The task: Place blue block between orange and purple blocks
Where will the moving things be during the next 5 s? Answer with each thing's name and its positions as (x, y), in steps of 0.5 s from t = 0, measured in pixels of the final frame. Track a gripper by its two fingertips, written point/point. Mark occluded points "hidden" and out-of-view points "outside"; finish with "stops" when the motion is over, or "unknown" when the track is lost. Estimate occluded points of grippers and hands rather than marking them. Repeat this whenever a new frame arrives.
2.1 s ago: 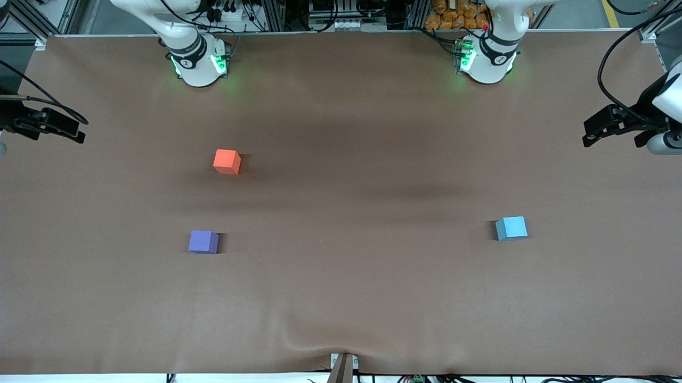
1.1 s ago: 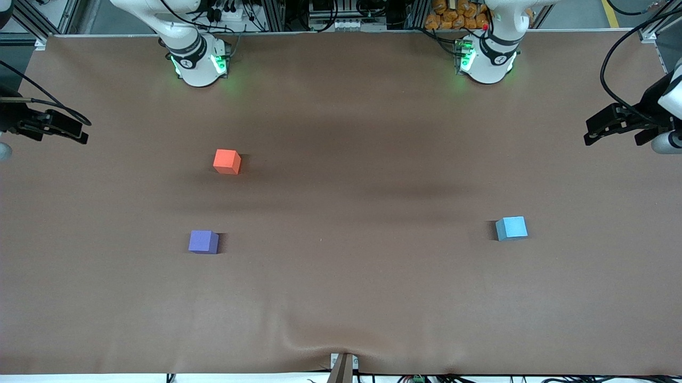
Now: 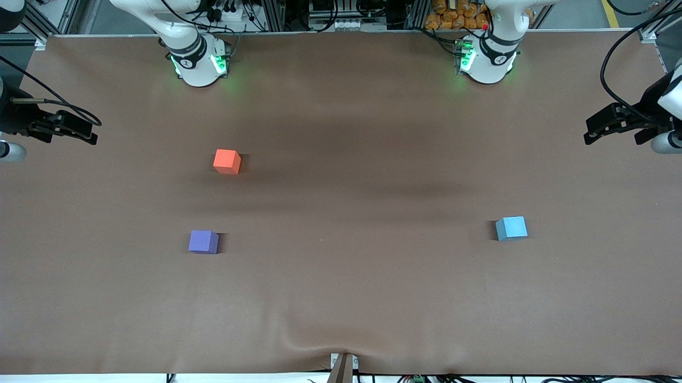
robot's left gripper: (588, 141)/(634, 140) (585, 140)/(632, 140) (585, 140)/(632, 140) (584, 140)/(630, 140) (584, 141)/(630, 140) (586, 141)/(632, 141) (587, 142)/(633, 141) (588, 142)/(634, 141) (602, 143)/(648, 140) (608, 141)/(654, 138) (585, 168)/(627, 166)

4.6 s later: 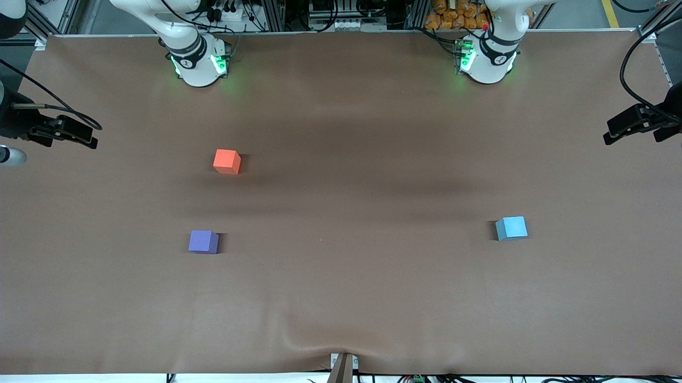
light blue block: (511, 228) (511, 228) (511, 228) (511, 228) (511, 228) (511, 228) (508, 228) (491, 232) hidden hidden hidden
robot's left gripper: (607, 141)/(654, 138) (579, 179)/(620, 177) (549, 202)/(584, 201) (522, 211)/(554, 209) (502, 228)/(531, 228) (500, 230)/(528, 229) (501, 231)/(519, 230) (470, 231)/(488, 232) (386, 209)/(405, 211) (327, 196)/(346, 197) (312, 199)/(334, 199)
robot's right gripper: (53, 143)/(94, 145) (53, 143)/(94, 145) (53, 143)/(94, 145) (54, 144)/(95, 146) (55, 145)/(96, 147) (55, 145)/(96, 147) (56, 146)/(97, 148) (58, 147)/(98, 149) (85, 161)/(124, 162) (134, 188)/(167, 186) (177, 201)/(209, 196)

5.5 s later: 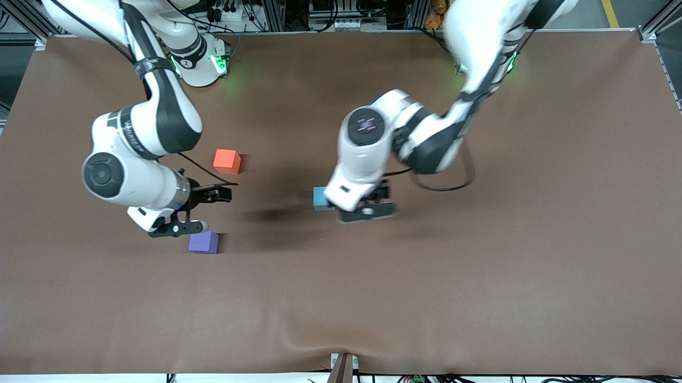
light blue block: (324, 198) (324, 198) (324, 198) hidden hidden hidden (288, 208) (246, 196) (220, 197) stops
robot's left gripper: (338, 207)/(371, 202) (443, 212)/(481, 199) (564, 198)/(607, 189) (591, 185)/(636, 179) (591, 176)/(636, 169) (593, 164)/(638, 157) (587, 160)/(631, 154) (584, 157)/(630, 152) (589, 148)/(635, 143) (581, 133)/(627, 129) (578, 128)/(625, 124)
robot's right gripper: (196, 202)/(227, 198) (238, 202)/(269, 201) (282, 195)/(312, 197) (309, 199)/(336, 201) (308, 201)/(336, 203) (317, 198)/(337, 198) (278, 204)/(296, 207) (222, 185)/(240, 187) (204, 191)/(222, 191) (202, 196)/(219, 196) (206, 198)/(222, 198)

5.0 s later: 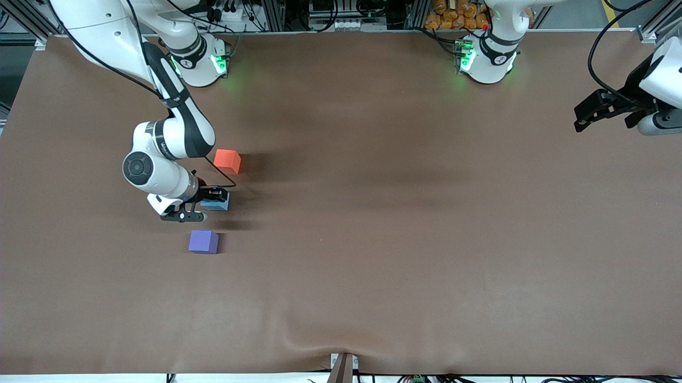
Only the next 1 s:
robot's right gripper: (206, 198)/(222, 198) (200, 198)/(226, 198) (158, 201)/(185, 204)

